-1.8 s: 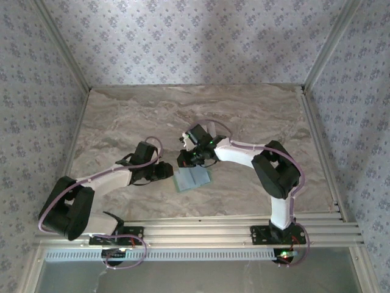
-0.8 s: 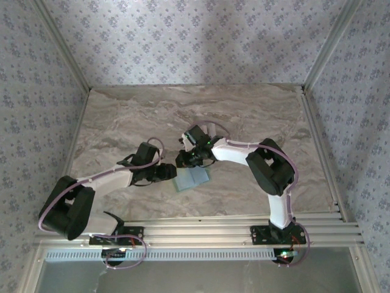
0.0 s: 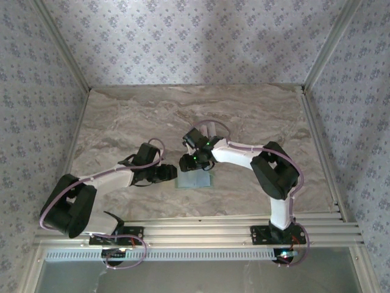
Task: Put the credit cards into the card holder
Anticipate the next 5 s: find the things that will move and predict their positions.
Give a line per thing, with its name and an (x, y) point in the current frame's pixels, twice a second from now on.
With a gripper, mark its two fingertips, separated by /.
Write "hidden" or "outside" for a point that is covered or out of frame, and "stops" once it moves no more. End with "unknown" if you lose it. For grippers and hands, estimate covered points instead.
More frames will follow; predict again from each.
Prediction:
robot's left gripper: (168, 177)/(176, 175) (168, 177)/(176, 175) (164, 173)/(172, 170) (162, 174)/(171, 171) (161, 174)/(170, 171) (161, 174)/(170, 171) (161, 174)/(170, 171) (170, 174)/(177, 173) (180, 170)/(181, 170) (186, 171)/(187, 170) (187, 173)/(188, 173)
robot's right gripper: (183, 168)/(193, 166) (193, 168)/(202, 165) (184, 168)/(192, 164) (194, 162)/(203, 159) (183, 171)/(190, 168) (183, 174)/(189, 170) (185, 172)/(187, 171) (188, 172)/(189, 172) (191, 173)/(192, 173) stops

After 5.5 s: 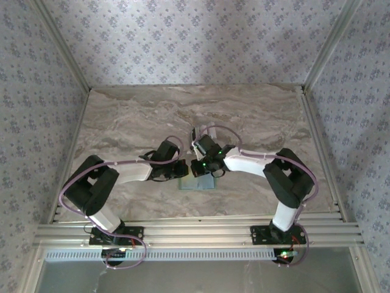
robot's left gripper: (187, 172)/(187, 172) (186, 171)/(186, 171) (186, 171)/(186, 171) (181, 171)/(183, 171) (184, 169)/(190, 169) (175, 173)/(185, 173) (174, 169)/(183, 168) stops
robot's right gripper: (194, 171)/(194, 171) (200, 172)/(202, 172) (211, 164)/(219, 163) (206, 163)/(213, 162) (213, 145)/(223, 145) (213, 130)/(222, 131) (206, 129)/(213, 130) (205, 129)/(211, 130) (206, 128)/(215, 128) (207, 128)/(216, 128) (205, 131)/(213, 131)

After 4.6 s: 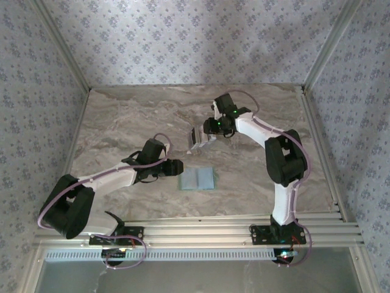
white patterned credit card: (208, 132) (207, 132) (205, 133) (205, 133) (205, 133) (206, 132) (208, 131) (213, 129) (222, 124) (216, 141) (207, 158)
robot's right gripper: (206, 130)/(215, 130) (204, 130)/(212, 130) (201, 131)/(209, 131) (202, 131)/(209, 132) (204, 130)/(209, 131) (204, 129)/(208, 129) (207, 128)/(209, 129) (216, 127)/(217, 128) (224, 122)/(225, 122) (219, 143)/(219, 143) (210, 158)/(210, 158)

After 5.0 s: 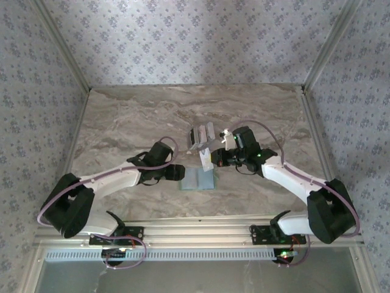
white patterned credit card: (206, 159) (201, 168) (202, 171) (201, 174) (201, 175) (201, 178) (202, 180) (202, 179) (201, 178) (199, 176) (197, 176)
robot's left gripper: (168, 171)/(182, 172) (171, 170)/(184, 173) (176, 170)/(188, 173) stops
robot's right gripper: (210, 158)/(210, 158) (205, 166)/(205, 166) (204, 168)/(205, 168) (204, 171)/(205, 171) (204, 171)/(204, 171) (205, 174)/(205, 174) (206, 177)/(206, 177) (207, 177)/(207, 177) (204, 175)/(205, 175) (202, 175)/(202, 175) (201, 175)/(201, 175)

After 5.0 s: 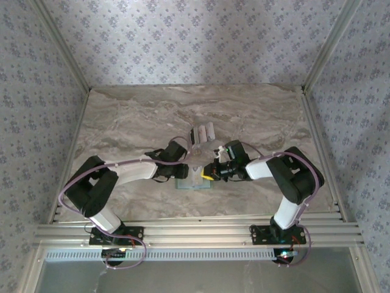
green card holder wallet: (194, 178) (194, 179) (194, 180) (194, 181) (193, 181) (193, 181) (194, 181) (196, 182) (199, 182) stops
white patterned credit card: (197, 176) (196, 176) (194, 177) (191, 179) (187, 179) (186, 179) (187, 179) (189, 180) (192, 181) (194, 181) hidden
robot's left gripper: (175, 171)/(185, 172) (171, 174)/(179, 174) (174, 176)/(178, 176) (175, 176)/(178, 176) (175, 176)/(178, 176) (175, 176)/(178, 176) (175, 176)/(179, 176) (175, 176)/(179, 176) (181, 179)/(184, 178) (183, 179)/(187, 178) (172, 183)/(179, 182)
robot's right gripper: (201, 175)/(201, 175) (200, 175)/(200, 175) (199, 176)/(199, 177) (195, 178)/(196, 178) (189, 180)/(190, 180) (186, 179)/(193, 180) (199, 179)/(213, 176) (215, 177)/(220, 176) (214, 172)/(214, 172) (194, 171)/(194, 171) (188, 174)/(188, 174)

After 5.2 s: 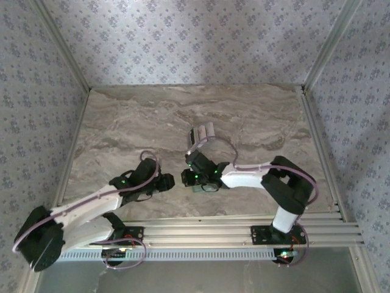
green card holder wallet: (204, 181) (204, 178) (204, 177) (204, 178) (203, 178) (202, 178) (203, 175) (204, 172) hidden hidden (206, 184)
robot's left gripper: (165, 183)/(172, 181) (160, 178)/(169, 177) (186, 169)/(194, 170) (186, 173)/(193, 174) (182, 177)/(189, 179) (182, 177)/(189, 178) (182, 178)/(188, 179) (174, 178)/(185, 178) (165, 173)/(178, 172) (160, 174)/(174, 172) (167, 177)/(181, 177)
robot's right gripper: (183, 178)/(185, 178) (175, 174)/(189, 172) (206, 169)/(218, 169) (209, 176)/(222, 177) (205, 178)/(217, 179) (199, 175)/(208, 177) (192, 173)/(196, 174) (206, 167)/(208, 167) (225, 168)/(227, 167) (204, 177)/(212, 173) (202, 171)/(215, 167)

